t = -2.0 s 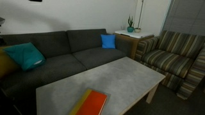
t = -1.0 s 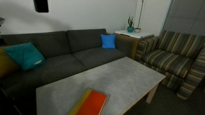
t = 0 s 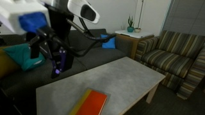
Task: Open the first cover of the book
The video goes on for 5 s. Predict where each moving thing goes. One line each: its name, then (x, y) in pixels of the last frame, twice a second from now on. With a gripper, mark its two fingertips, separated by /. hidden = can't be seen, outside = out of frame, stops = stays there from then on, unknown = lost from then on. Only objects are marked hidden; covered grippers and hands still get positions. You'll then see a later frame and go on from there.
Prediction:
gripper: (56, 76)/(36, 60) (60, 87)/(38, 70) (83, 88)/(64, 74) (100, 96)/(85, 81) (102, 96)/(88, 81) (110, 105)/(97, 91) (115, 108)/(101, 97) (114, 108)/(101, 98) (104, 107)/(93, 98) (105, 106)/(94, 98) (101, 109)/(91, 101)

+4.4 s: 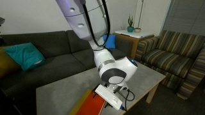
gripper: (105, 106)/(94, 98) (101, 109)/(91, 100) (100, 109)/(93, 102) (101, 107)/(96, 103) (101, 105)/(100, 103) (102, 97)/(100, 96) (104, 84)/(102, 83) (109, 94)/(100, 89) (102, 106)/(91, 97) (98, 108)/(90, 101) (98, 104)/(96, 102)

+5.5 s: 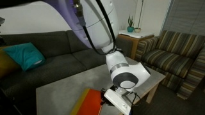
orange hardcover book: (89, 104) (89, 104) (88, 104) (87, 104) (86, 104) (85, 104) (84, 103) (83, 103) (82, 102) (82, 102) (79, 100)
gripper: (102, 104)/(102, 104) (106, 106)/(106, 106) (102, 108)/(102, 108) (101, 108)/(101, 108) (101, 109)/(101, 109) (99, 110)/(99, 110) (95, 109)/(95, 109) (94, 102)/(94, 102) (93, 93)/(93, 93) (87, 86)/(87, 86) (78, 84)/(77, 84)

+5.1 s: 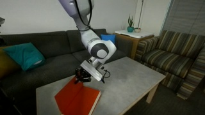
orange hardcover book: (78, 99) (75, 98) (74, 99) (73, 99) (72, 100) (72, 101) (74, 103) (74, 103) (79, 102) (82, 98) (81, 96)
gripper: (76, 84)/(76, 83) (72, 81)/(72, 80) (66, 84)/(66, 83) (62, 92)/(62, 92) (59, 91)/(59, 91) (58, 94)/(58, 94) (63, 97)/(62, 97) (63, 97)/(63, 97) (71, 94)/(71, 94) (82, 87)/(81, 87) (86, 82)/(86, 82)

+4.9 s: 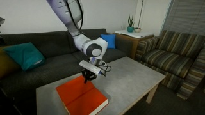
gripper: (86, 83)/(86, 83) (87, 79)/(87, 79) (89, 80)/(87, 79) (91, 80)/(83, 76) (91, 78)/(79, 74) (85, 78)/(73, 73) (75, 75)/(67, 72) (62, 81)/(61, 81) (56, 89)/(56, 89) (58, 95)/(58, 95) (65, 95)/(65, 95)

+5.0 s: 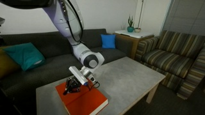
orange hardcover book: (81, 95) (81, 95) (81, 95) (84, 95) (90, 94) (95, 93) (98, 93) (101, 92) (102, 91) stops
gripper: (65, 95)/(65, 95) (67, 102)/(67, 102) (64, 113)/(64, 113) (67, 110)/(67, 110) (71, 105)/(71, 105) (79, 104)/(79, 103) (89, 105)/(89, 105) (90, 107)/(90, 107) (89, 102)/(89, 102) (95, 93)/(91, 90) (100, 92)/(89, 85)

